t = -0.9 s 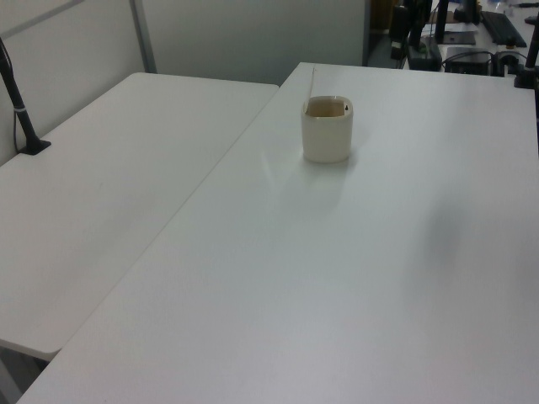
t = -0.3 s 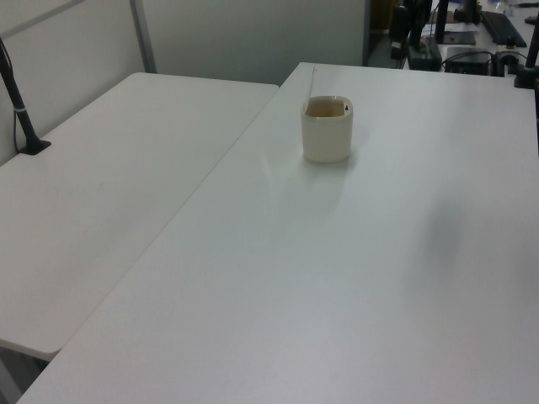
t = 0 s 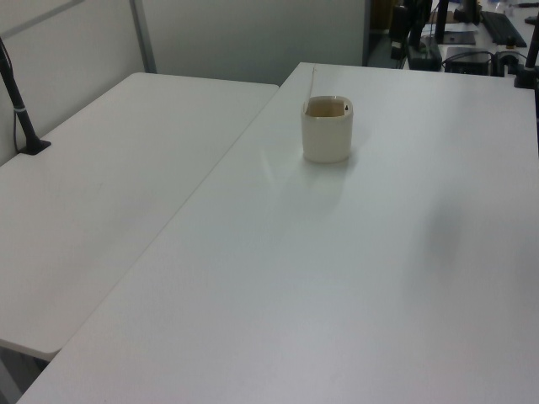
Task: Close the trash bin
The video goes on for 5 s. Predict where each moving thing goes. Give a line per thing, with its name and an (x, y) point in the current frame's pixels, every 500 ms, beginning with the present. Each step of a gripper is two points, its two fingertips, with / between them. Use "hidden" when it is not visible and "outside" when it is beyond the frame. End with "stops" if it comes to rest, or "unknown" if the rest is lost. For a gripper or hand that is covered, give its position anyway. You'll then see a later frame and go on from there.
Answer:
cream trash bin lid: (310, 88) (310, 88) (310, 88) (310, 88) (310, 88) (310, 88) (311, 89) (314, 90) (320, 97) (326, 105) (328, 107)
gripper: (412, 46)/(395, 58) (404, 48)/(387, 60) (366, 39)/(350, 43) (325, 37)/(325, 37) (301, 50)/(301, 50) (301, 61)/(300, 61) (304, 66)/(304, 66) (313, 71)/(312, 71) (329, 83)/(329, 83) (338, 98)/(337, 98) (342, 103)/(342, 103)

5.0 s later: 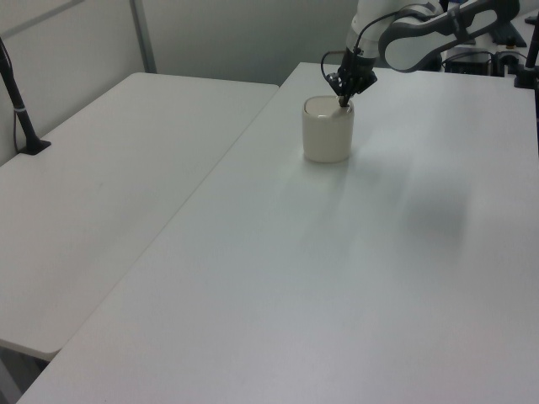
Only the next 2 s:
gripper: (342, 103)/(342, 103) (342, 104)/(342, 104) (344, 97)/(344, 97) (364, 58)/(363, 58) (413, 40)/(387, 46)

